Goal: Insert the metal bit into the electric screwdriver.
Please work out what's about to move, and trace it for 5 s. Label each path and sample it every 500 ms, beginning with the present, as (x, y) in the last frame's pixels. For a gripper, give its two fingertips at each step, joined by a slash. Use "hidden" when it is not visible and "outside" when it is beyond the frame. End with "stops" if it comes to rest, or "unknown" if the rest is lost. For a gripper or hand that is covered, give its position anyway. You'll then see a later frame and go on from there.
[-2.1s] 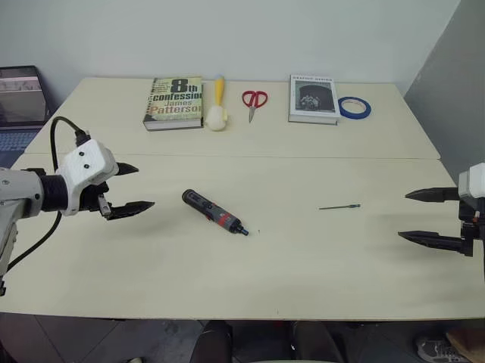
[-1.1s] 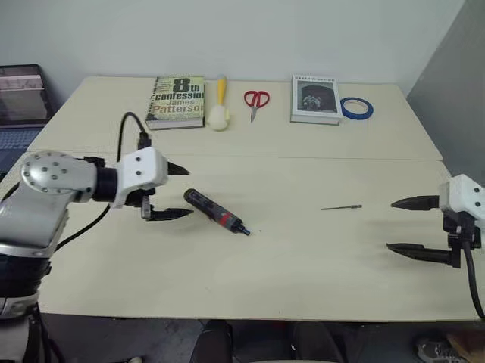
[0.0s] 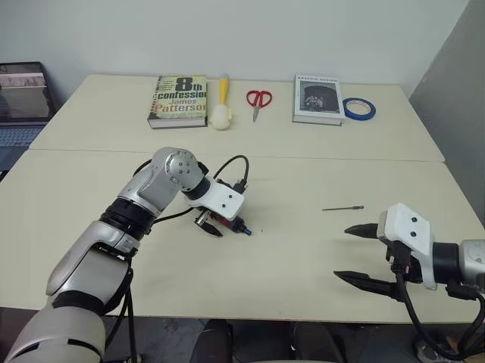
black and red electric screwdriver: (217, 212) (217, 212) (217, 212) (217, 212) (217, 212) (229, 201) (274, 157) (271, 158) (258, 167) (245, 172) (253, 172)
left gripper: (235, 210)/(223, 236) (241, 213)/(229, 239) (240, 216)/(229, 238) (237, 222)/(232, 232) (238, 222)/(232, 232) (249, 204)/(247, 216) (287, 137)/(297, 153) (275, 135)/(289, 143) (260, 145)/(275, 153) (245, 150)/(260, 158) (250, 150)/(267, 158)
right gripper: (344, 231)/(333, 272) (344, 220)/(334, 265) (359, 218)/(350, 268) (360, 219)/(351, 269) (360, 215)/(350, 265) (359, 214)/(349, 263) (361, 205)/(349, 254) (358, 187)/(344, 233) stops

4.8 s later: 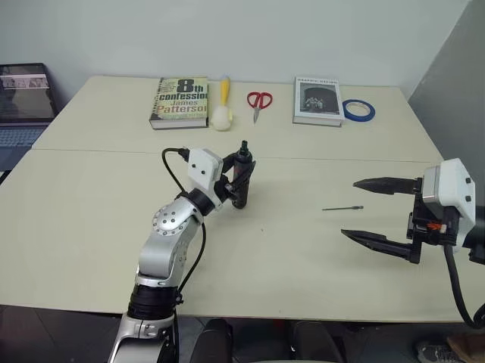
black and red electric screwdriver: (242, 175) (270, 168) (271, 175) (272, 180) (270, 181) (269, 181) (269, 181) (268, 180) (267, 178) stops
thin metal bit: (343, 208) (343, 208) (343, 208) (343, 208) (343, 208) (343, 208) (343, 206) (320, 166) (305, 104) (290, 96) (277, 101)
left gripper: (239, 154)/(255, 161) (268, 146)/(285, 154) (269, 154)/(286, 163) (270, 159)/(288, 169) (269, 160)/(285, 169) (268, 160)/(284, 169) (268, 159)/(285, 169) (266, 158)/(284, 168) (265, 156)/(282, 165) stops
right gripper: (352, 185)/(340, 230) (357, 186)/(345, 229) (352, 189)/(350, 224) (347, 191)/(351, 220) (347, 194)/(353, 219) (345, 199)/(348, 211) (347, 203)/(347, 208) (324, 168)/(323, 171) (303, 116)/(302, 119) (286, 110)/(284, 113) (274, 113)/(273, 116)

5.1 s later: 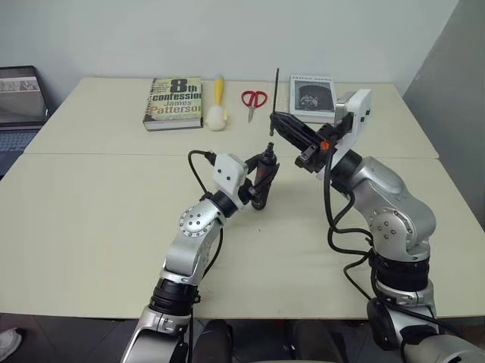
thin metal bit: (274, 102) (273, 106) (274, 111) (273, 111) (273, 112) (274, 115) (273, 115) (273, 115) (277, 118) (280, 120) (282, 121)
right gripper: (272, 113)/(271, 116) (271, 116)/(269, 119) (272, 120)/(270, 123) (271, 121)/(270, 124) (271, 121)/(269, 124) (272, 124)/(270, 127) (271, 124)/(269, 127) (270, 125)/(269, 128) (273, 127)/(271, 130) (276, 130)/(274, 133) (278, 131)/(276, 134)

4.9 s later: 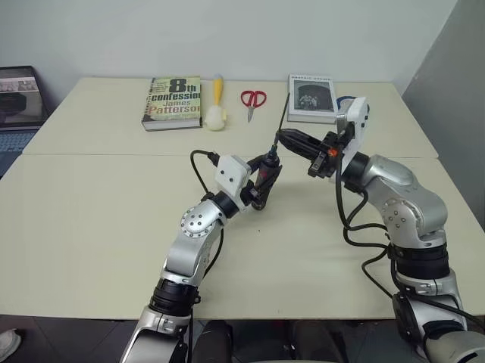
black and red electric screwdriver: (266, 178) (267, 178) (265, 177) (264, 178) (265, 178) (264, 175) (246, 161) (246, 175) (250, 186) (247, 185) (246, 184)
thin metal bit: (282, 121) (282, 122) (279, 119) (277, 121) (278, 122) (279, 121) (289, 129) (299, 173) (303, 196) (299, 199) (299, 200)
left gripper: (265, 156)/(282, 166) (266, 156)/(282, 166) (264, 155)/(281, 165) (263, 155)/(280, 164) (263, 155)/(281, 164) (262, 153)/(280, 163) (262, 144)/(266, 157) (266, 171)/(265, 182) (270, 186)/(267, 198) (269, 181)/(262, 210) (207, 161)/(208, 196)
right gripper: (278, 131)/(276, 134) (279, 132)/(277, 135) (276, 135)/(271, 146) (277, 123)/(269, 135) (283, 121)/(276, 133) (304, 117)/(289, 140) (337, 145)/(321, 177) (346, 178)/(334, 214) (350, 189)/(337, 226) (353, 192)/(342, 228) (363, 193)/(354, 229)

